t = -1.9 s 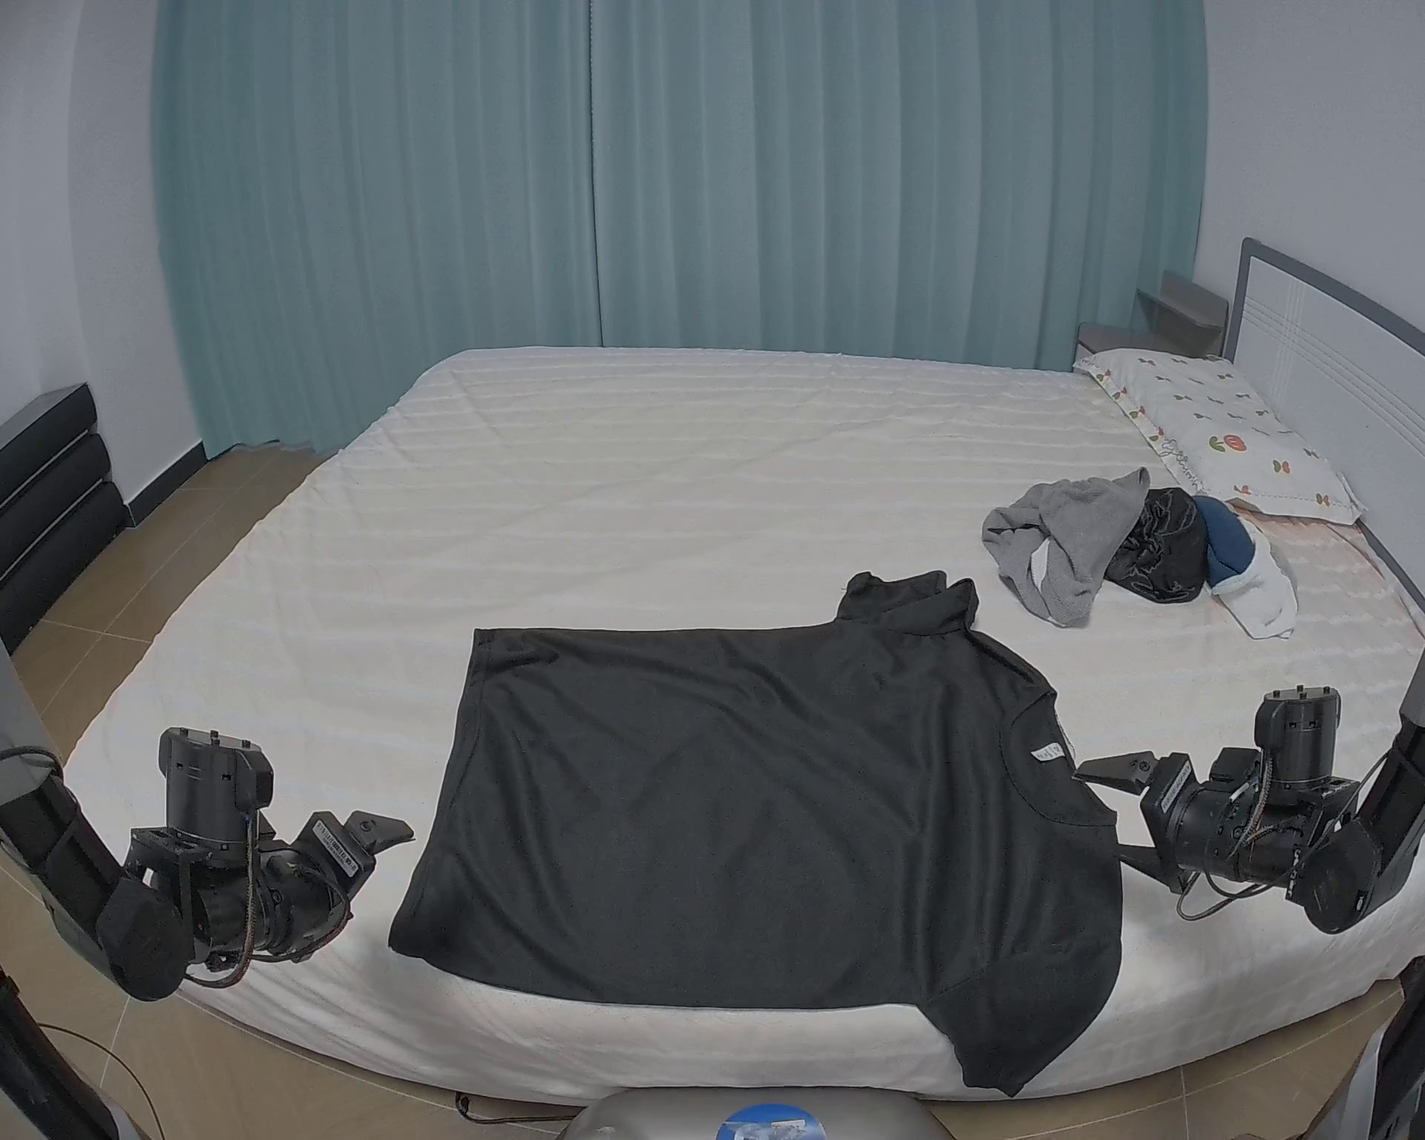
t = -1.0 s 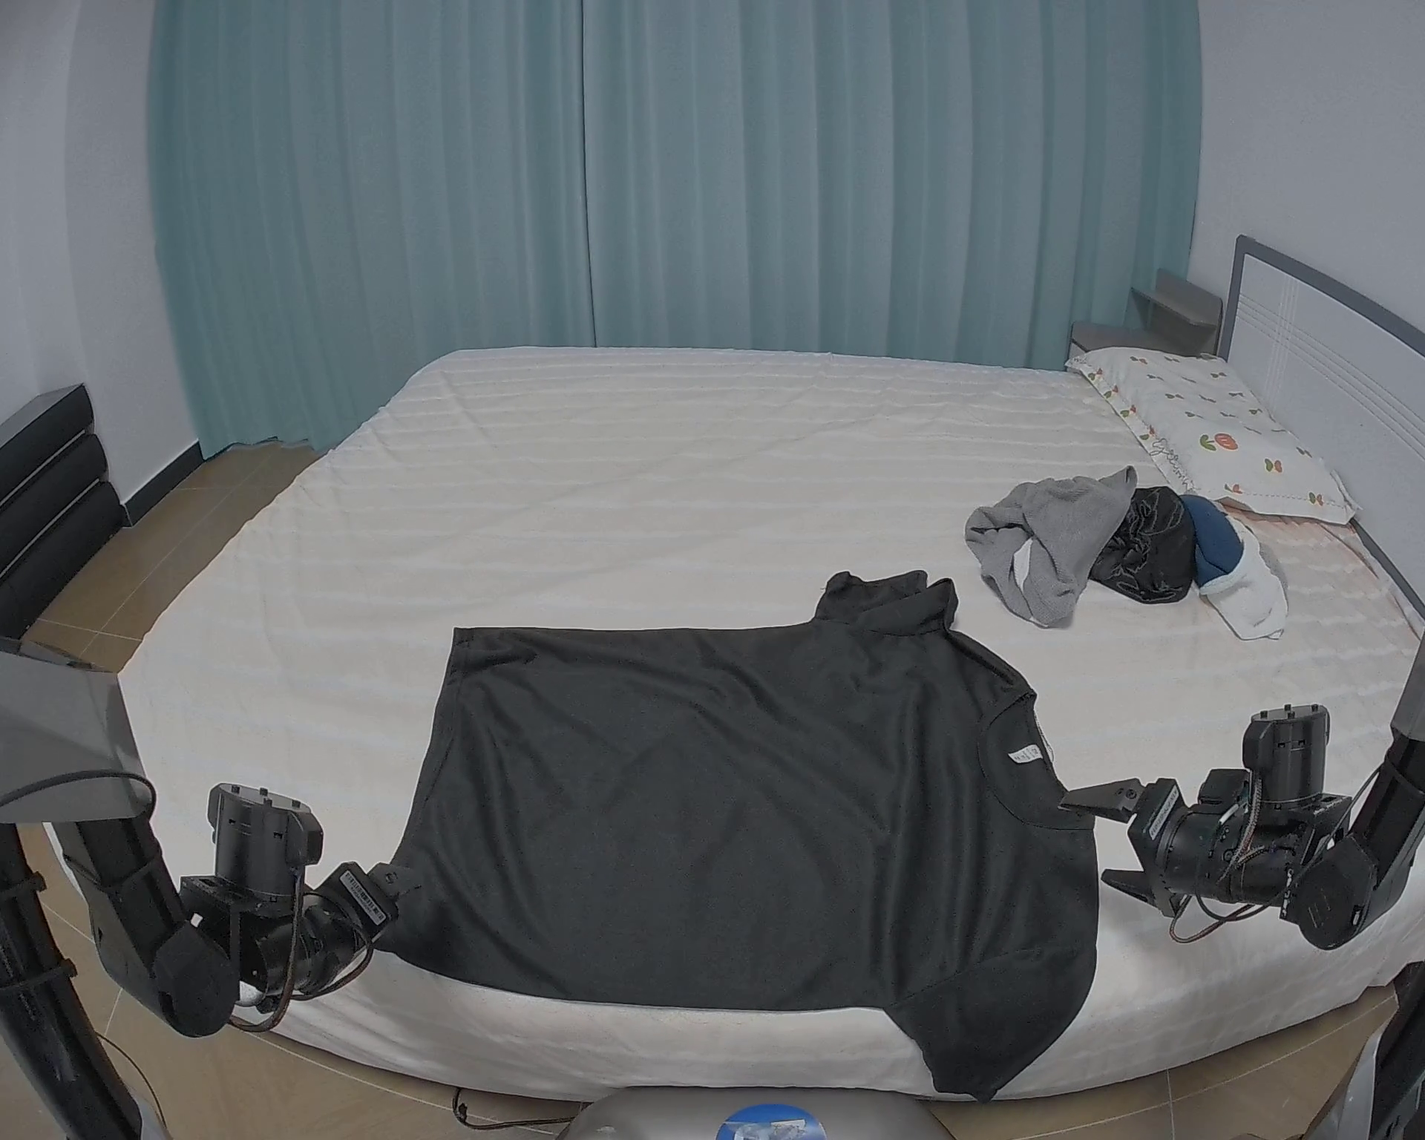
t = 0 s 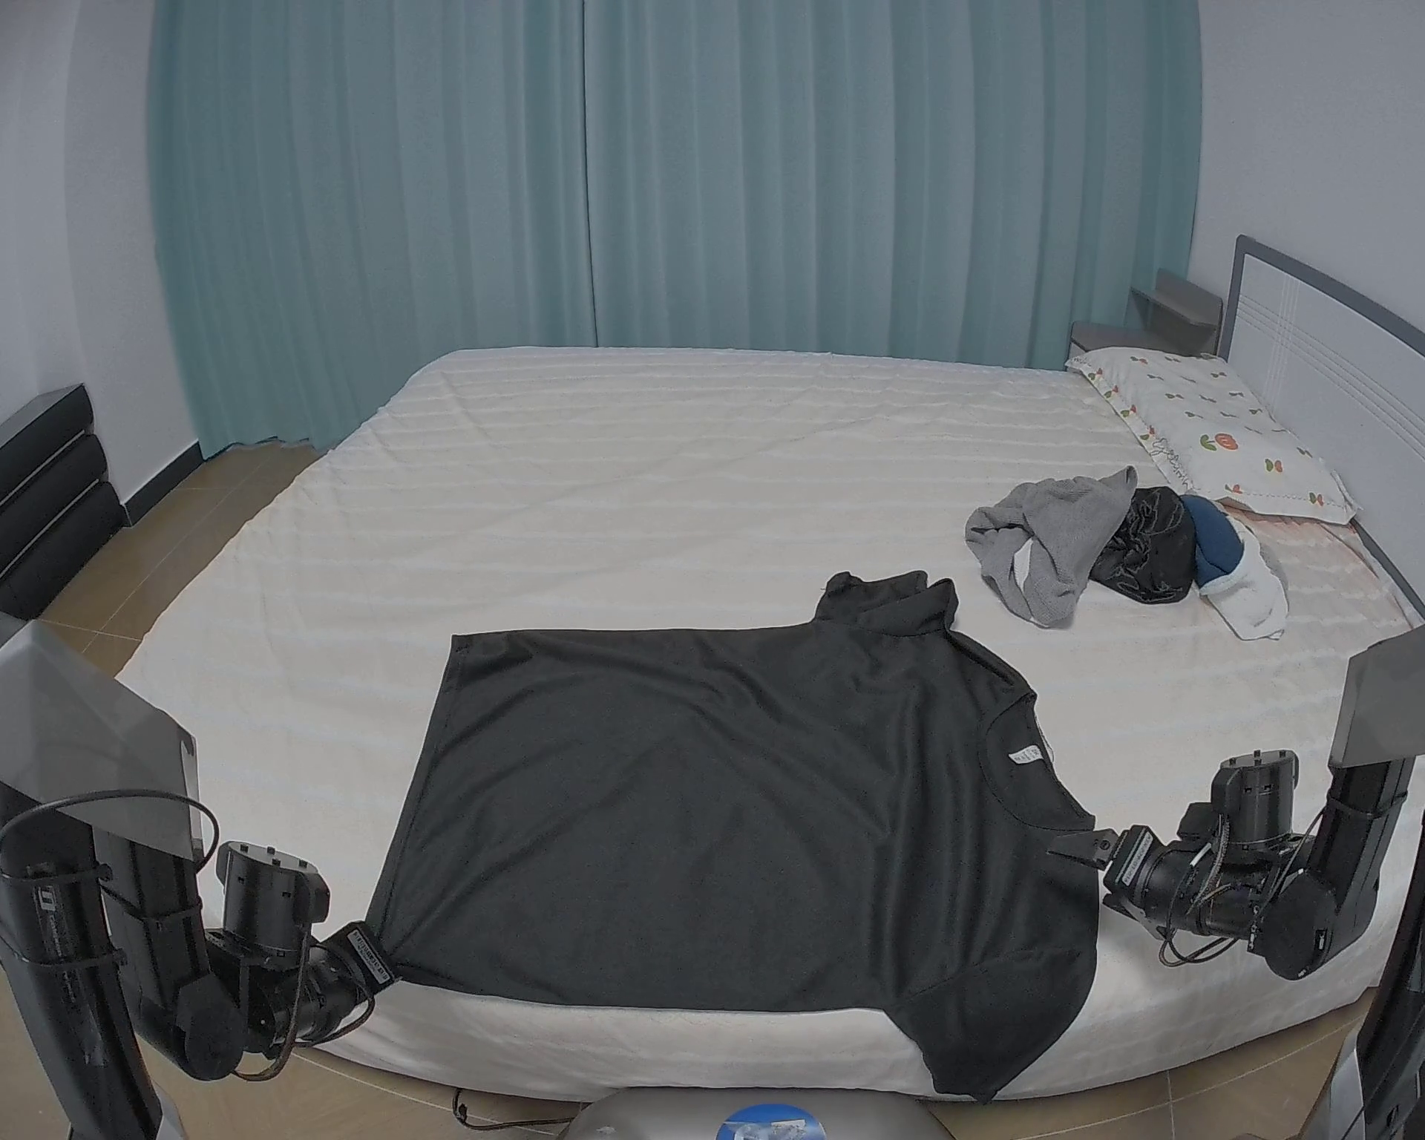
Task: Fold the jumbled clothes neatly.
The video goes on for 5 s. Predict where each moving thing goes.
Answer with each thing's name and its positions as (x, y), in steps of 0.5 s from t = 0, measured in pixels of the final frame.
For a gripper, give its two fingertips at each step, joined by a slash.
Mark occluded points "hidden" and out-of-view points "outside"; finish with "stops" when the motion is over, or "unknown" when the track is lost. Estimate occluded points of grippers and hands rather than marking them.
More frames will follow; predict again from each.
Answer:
black T-shirt: (757, 828) (757, 828) (757, 813) (753, 796) (746, 784) (746, 784) (746, 784) (750, 792) (753, 800) (755, 812) (755, 825)
robot's left gripper: (374, 968)/(378, 965) (371, 967)/(375, 964) (370, 955)/(374, 951) (369, 939)/(373, 936) (370, 939)/(374, 935) (371, 938)/(375, 935) (371, 939)/(375, 936) (371, 941)/(375, 937) (369, 943)/(373, 940) (341, 950)/(346, 947) (335, 972)/(340, 970)
robot's right gripper: (1055, 844)/(1107, 895) (1046, 863)/(1085, 898) (1077, 817)/(1080, 820) (1066, 760)/(1069, 763) (1034, 736)/(1050, 752) (1034, 749)/(1083, 804) (1013, 846)/(1068, 887) (1001, 864)/(1043, 895) (1062, 916)/(1065, 918) (1100, 962)/(1103, 964) (1099, 1019)/(1103, 1020)

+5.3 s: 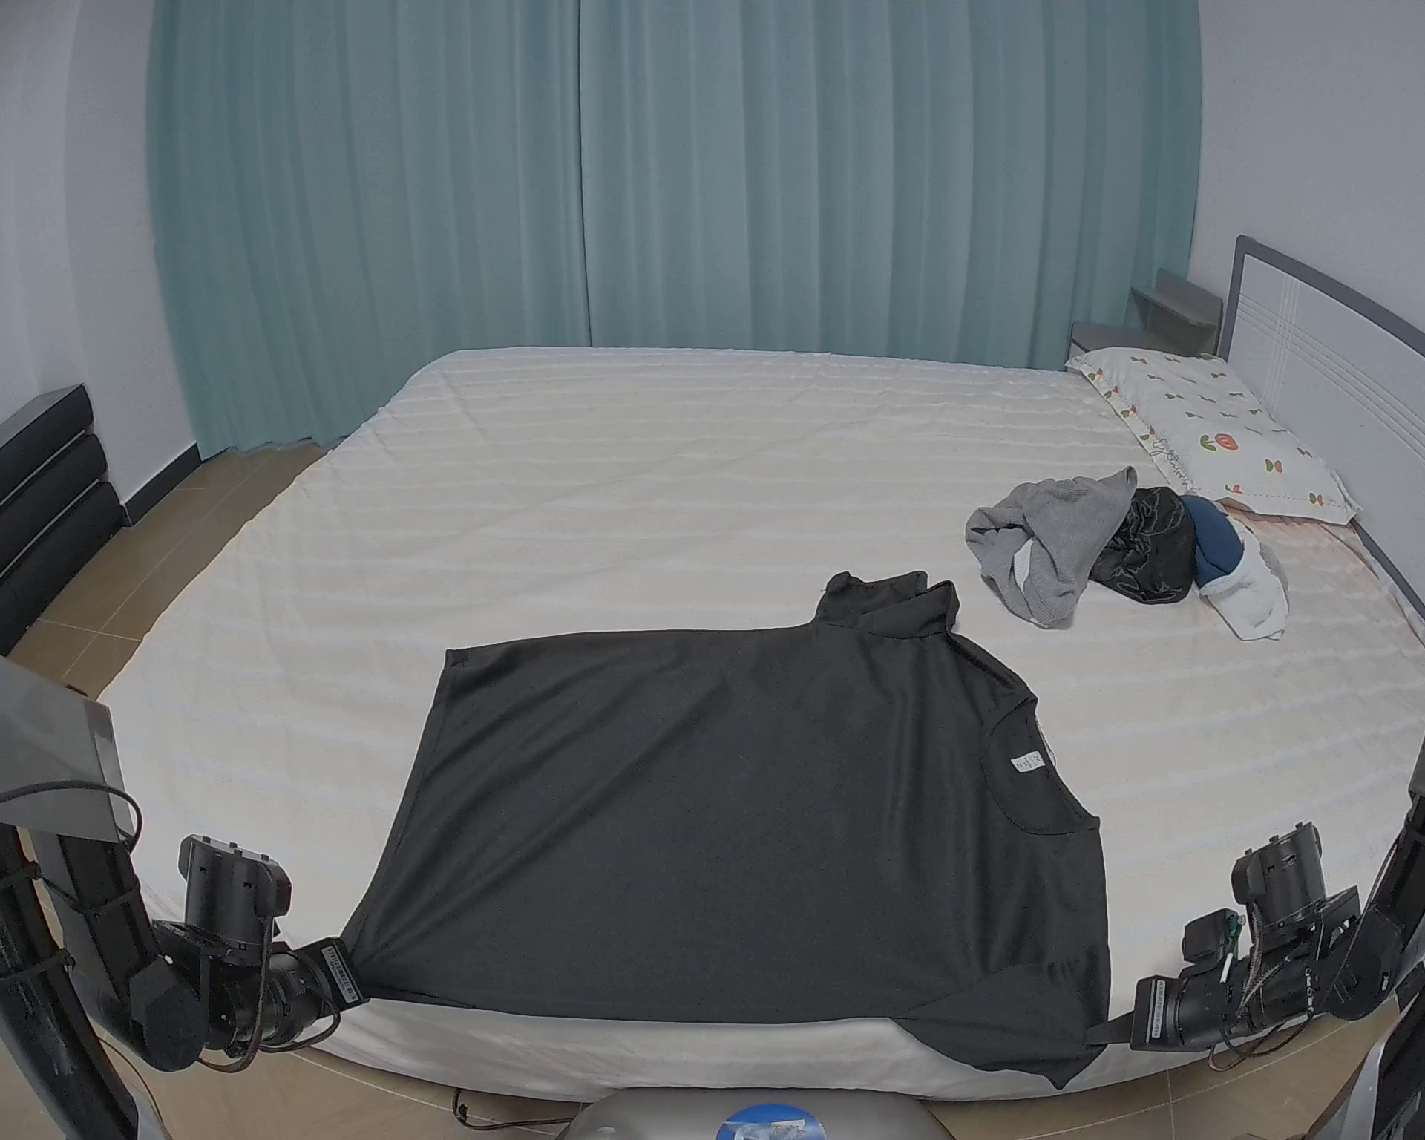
black T-shirt: (755, 833) (755, 835) (757, 833) (782, 835) (802, 839) (805, 857) (808, 880) stops
robot's left gripper: (339, 981)/(344, 979) (304, 990)/(388, 958) (301, 969)/(384, 933) (294, 963)/(375, 925) (307, 943)/(377, 888) (320, 925)/(392, 869) (360, 841)/(430, 779) (424, 713)/(489, 643) (455, 711)/(518, 653) (469, 706)/(518, 652) (489, 675)/(492, 671)
robot's right gripper: (1088, 1035)/(1092, 1035) (1054, 974)/(1120, 985) (1038, 901)/(1099, 922) (1027, 876)/(1085, 908) (1028, 876)/(1085, 907) (1026, 875)/(1084, 907) (1021, 873)/(1079, 906) (1019, 869)/(1075, 908) (1016, 863)/(1071, 907) (1011, 859)/(1066, 903) (1001, 801)/(1055, 851)

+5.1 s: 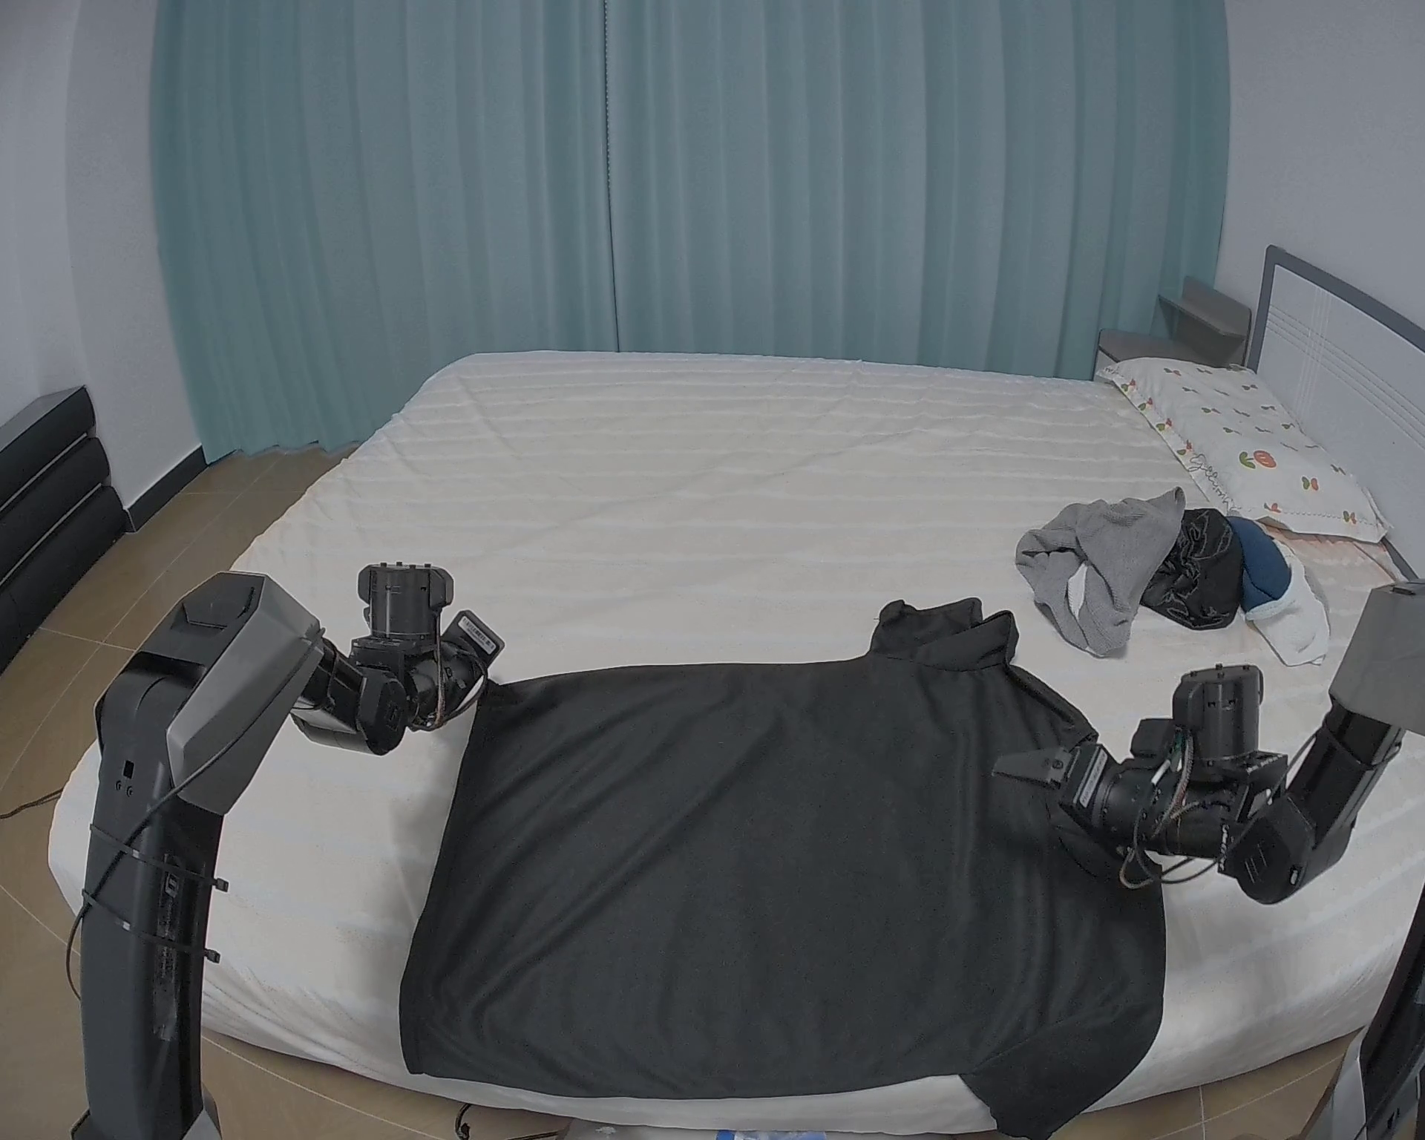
robot's left gripper: (483, 662)/(486, 658) (474, 636)/(477, 632) (473, 649)/(476, 645) (473, 653)/(476, 649) (474, 656)/(477, 652) (480, 658)/(482, 654) (481, 678)/(502, 648) (482, 707)/(534, 643) (499, 679)/(502, 676) (472, 633)/(474, 629) (472, 692)/(520, 629)
robot's right gripper: (998, 766)/(1053, 817) (968, 622)/(1027, 676) (967, 602)/(1030, 645) (993, 642)/(1019, 654) (1038, 636)/(1042, 638) (1052, 647)/(1055, 649) (1046, 649)/(1049, 651) (1040, 645)/(1043, 648) (1040, 644)/(1043, 647) (1038, 616)/(1041, 619) (1037, 626)/(1040, 628)

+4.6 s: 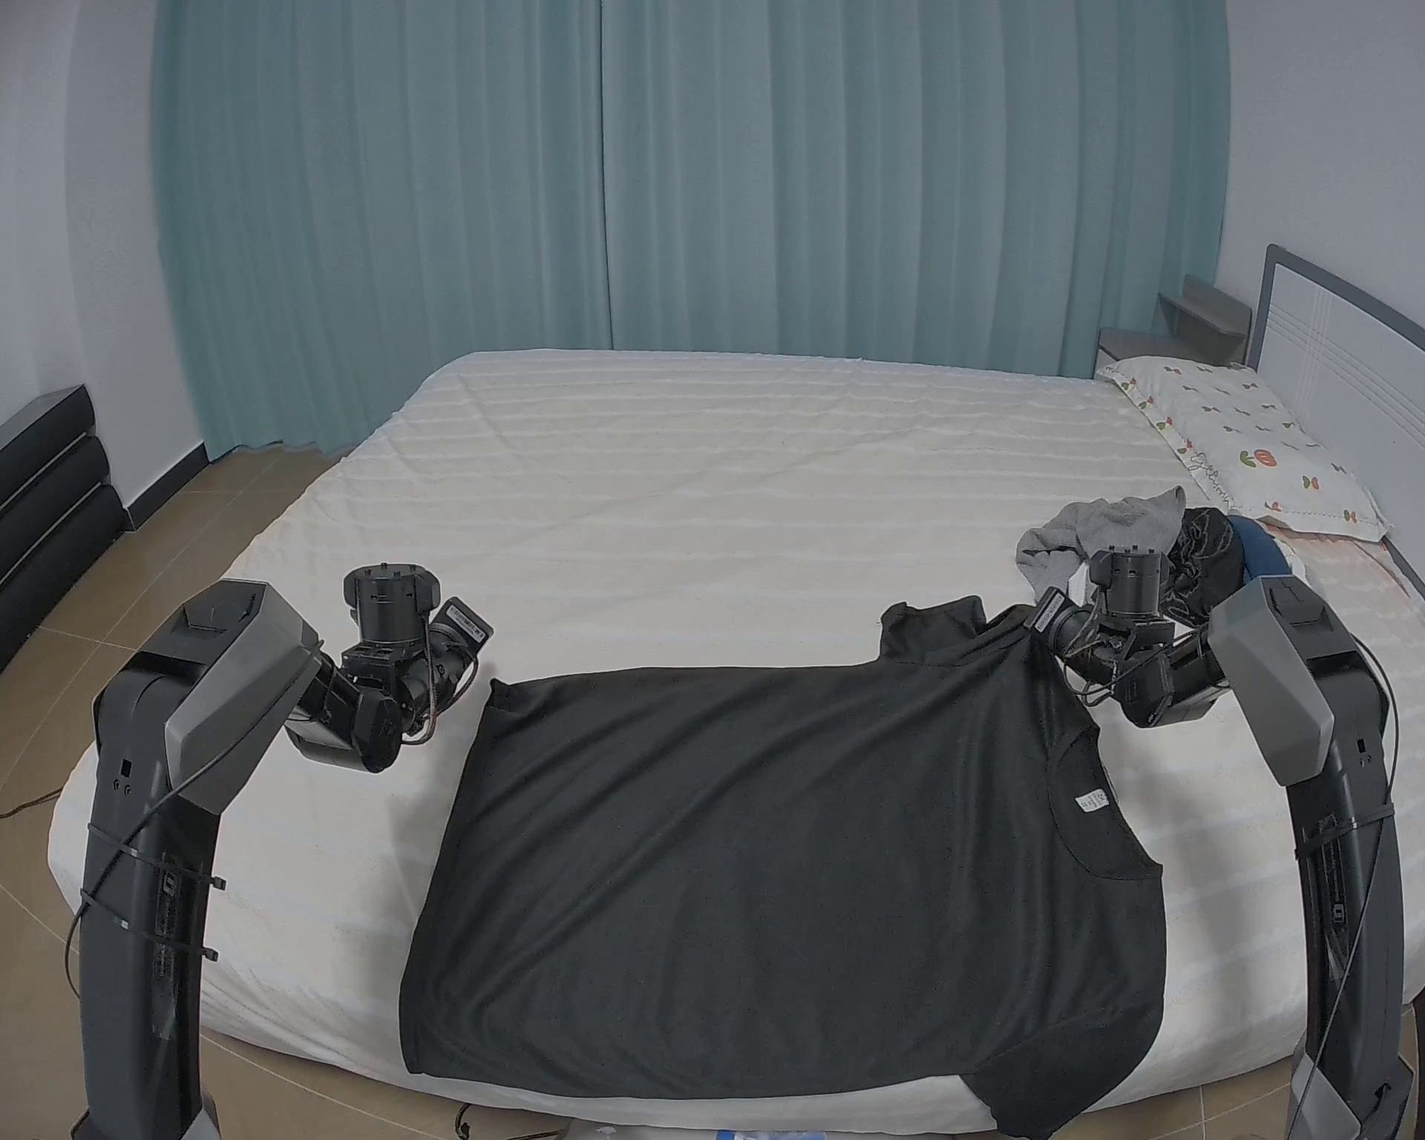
robot's left gripper: (471, 639)/(474, 635) (479, 698)/(528, 636) (501, 697)/(529, 662) (490, 666)/(493, 663) (479, 653)/(482, 650) (465, 620)/(468, 617) (460, 639)/(463, 635) (460, 653)/(462, 649) stops
robot's right gripper: (1038, 618)/(1041, 620) (1036, 628)/(1039, 630) (1032, 629)/(1035, 632) (1033, 624)/(1036, 627) (1032, 616)/(1035, 619) (1035, 591)/(1038, 594) (1006, 609)/(1040, 638) (1011, 626)/(1061, 671) (1042, 687)/(1047, 690) (1060, 702)/(1064, 704) (1033, 654)/(1086, 688)

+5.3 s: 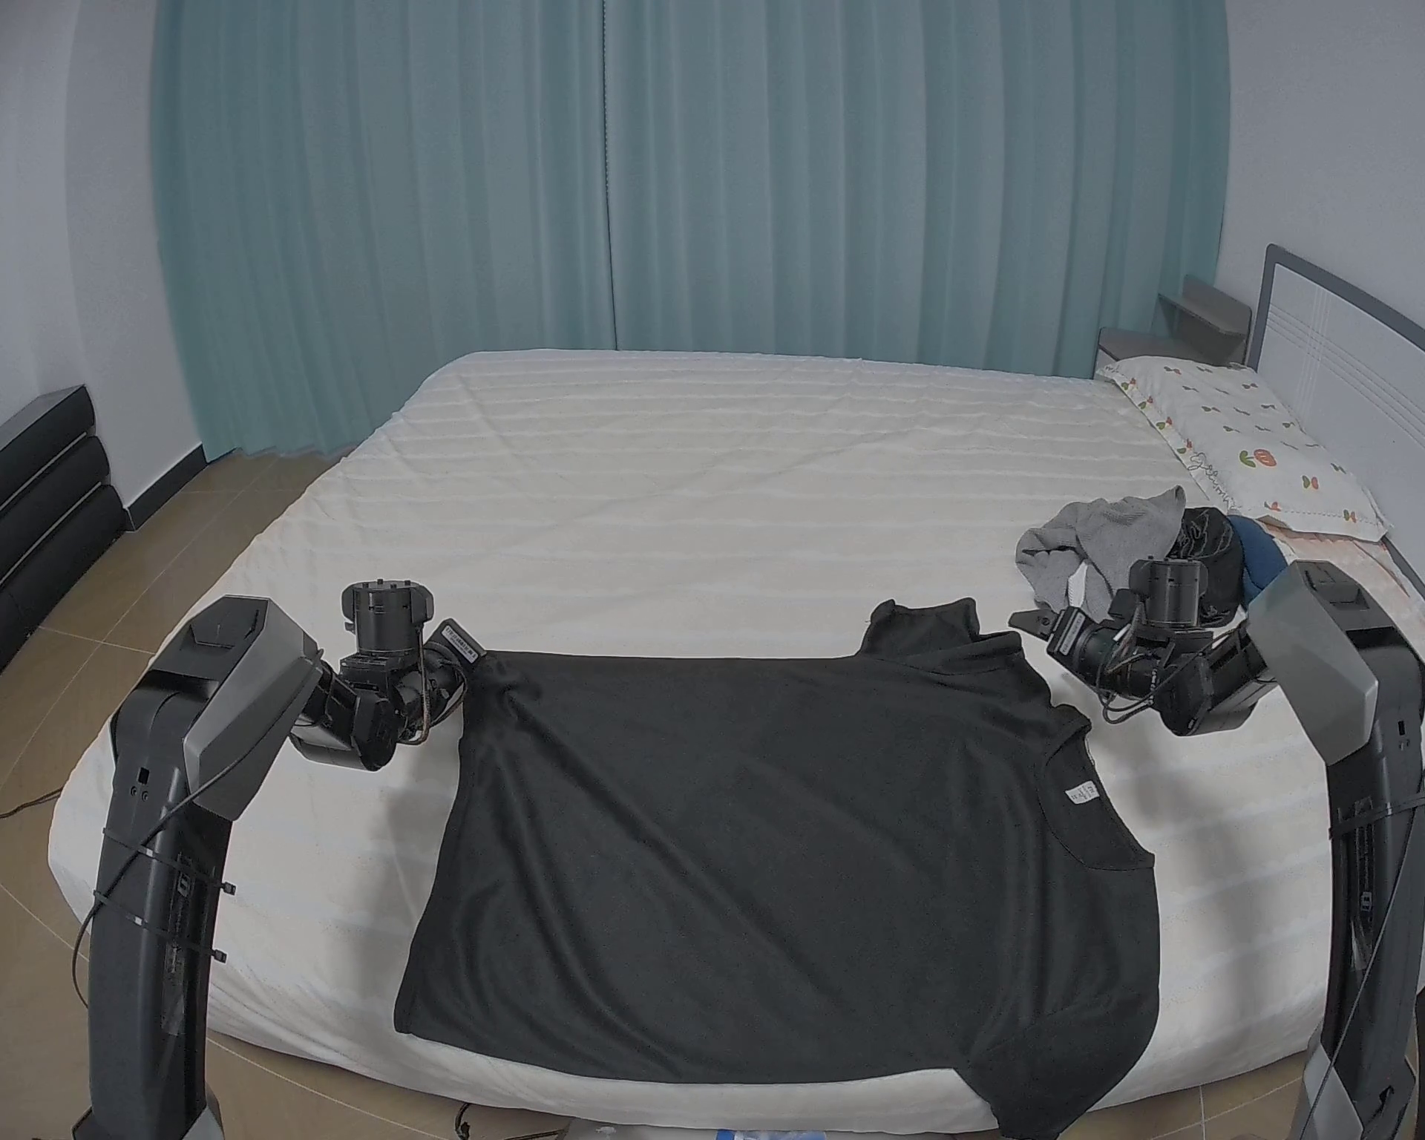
black T-shirt: (799, 864) (799, 861) (799, 861) (797, 863) (800, 849) (803, 831) (806, 813) (790, 813) stops
robot's left gripper: (460, 662)/(463, 659) (460, 661)/(463, 658) (455, 657)/(457, 653) (427, 693)/(480, 635) (399, 728)/(456, 664) (380, 847)/(441, 777) (388, 895)/(442, 818) (395, 913)/(452, 839) (377, 931)/(442, 882) (382, 946)/(452, 906) (394, 941)/(438, 916)
robot's right gripper: (1011, 619)/(1064, 661) (1010, 632)/(1015, 636) (1015, 600)/(1018, 602) (992, 613)/(1045, 648) (1057, 649)/(1110, 699) (1100, 754)/(1143, 816) (1112, 784)/(1147, 851) (1106, 796)/(1143, 862) (1103, 805)/(1140, 869) stops

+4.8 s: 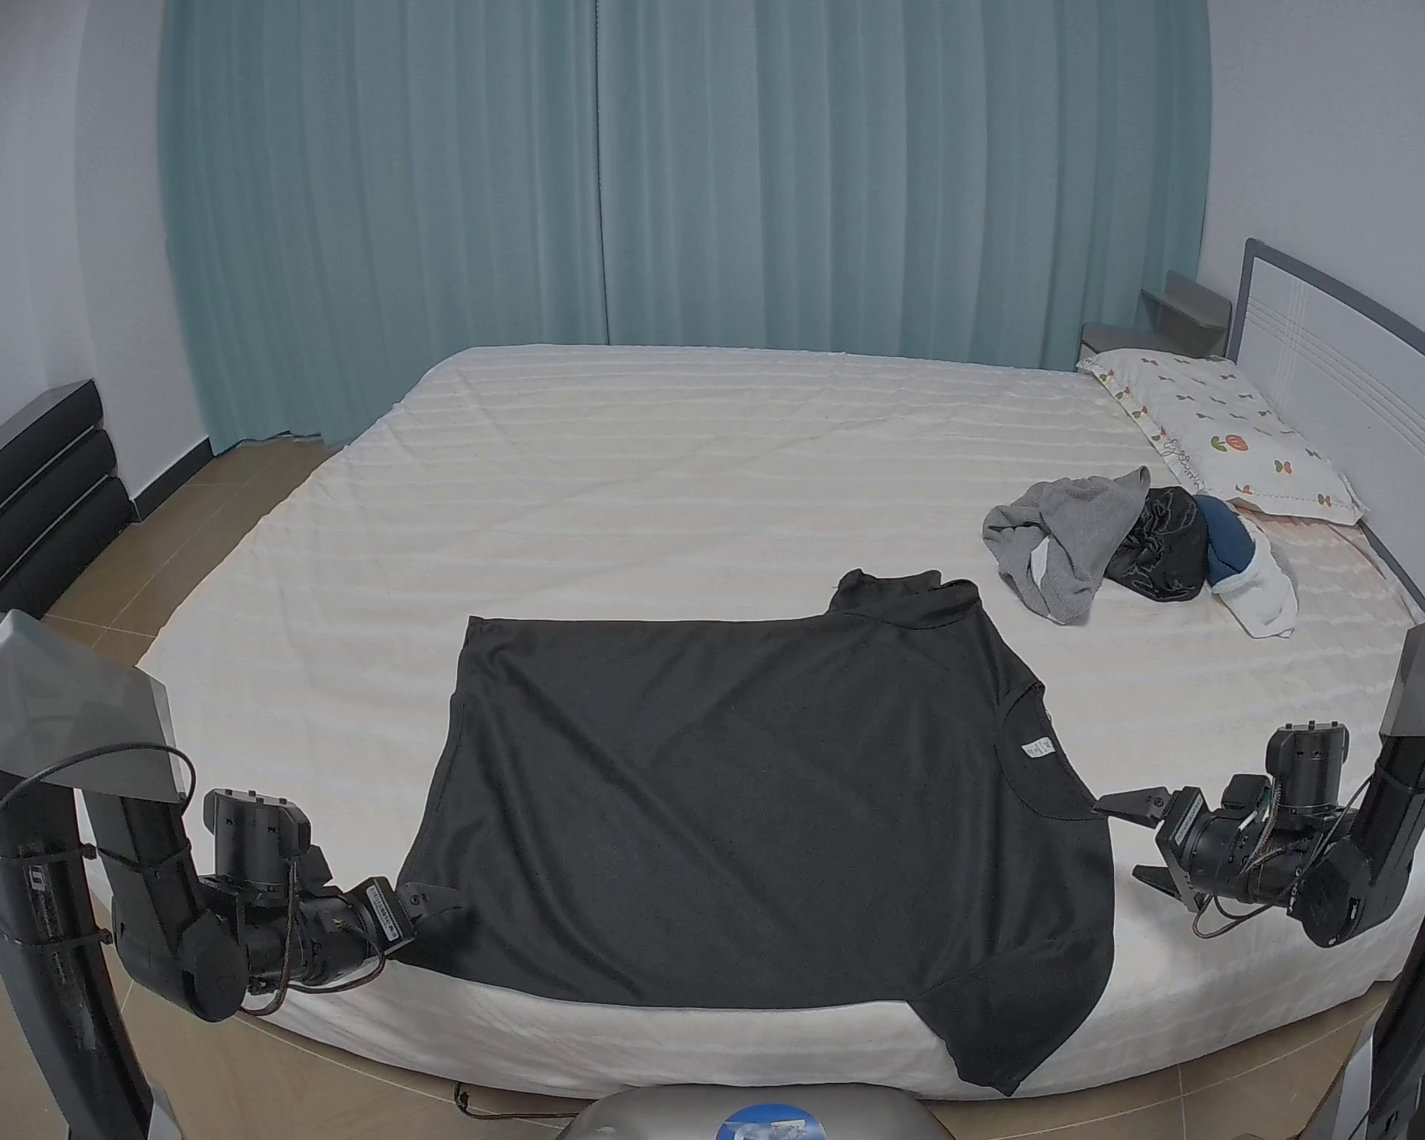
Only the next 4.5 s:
black T-shirt: (784, 819) (781, 819) (779, 819) (782, 804) (783, 794) stops
robot's left gripper: (384, 940)/(455, 900) (405, 930)/(409, 928) (391, 926)/(395, 923) (383, 918)/(387, 915) (382, 891)/(385, 888) (386, 901)/(389, 898) (385, 906)/(388, 903) stops
robot's right gripper: (1100, 803)/(1136, 867) (1099, 813)/(1139, 873) (1068, 846)/(1119, 895) (1082, 835)/(1084, 837) (1068, 779)/(1071, 781) (1062, 743)/(1108, 795) (1070, 845)/(1116, 888) (1052, 883)/(1100, 920) (1054, 898)/(1068, 909) (1093, 911)/(1095, 913)

